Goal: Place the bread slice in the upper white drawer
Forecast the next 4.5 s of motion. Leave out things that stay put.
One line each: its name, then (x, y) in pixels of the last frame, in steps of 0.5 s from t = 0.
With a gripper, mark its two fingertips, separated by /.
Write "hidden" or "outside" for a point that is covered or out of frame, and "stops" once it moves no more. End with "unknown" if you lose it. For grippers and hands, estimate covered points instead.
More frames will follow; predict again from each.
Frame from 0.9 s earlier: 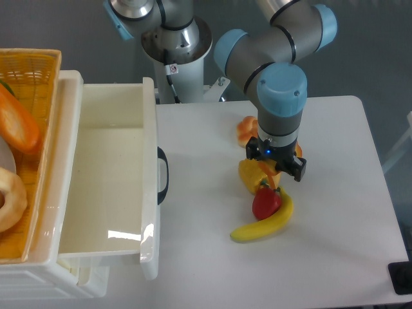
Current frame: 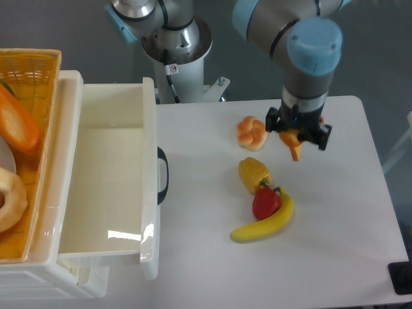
orange-crusted bread slice: (295, 139) (303, 102) (257, 104) (211, 107) (174, 120) (154, 131) (138, 136) (129, 144) (127, 148) (128, 144)
gripper: (296, 145)/(292, 144) (306, 106)/(302, 105) (273, 95)/(268, 94) (210, 108)/(203, 108) (172, 130)/(164, 129) (158, 140)/(144, 138) (147, 142)/(130, 140) (152, 142)/(117, 136) (149, 143)/(114, 137) (196, 141)/(149, 134)

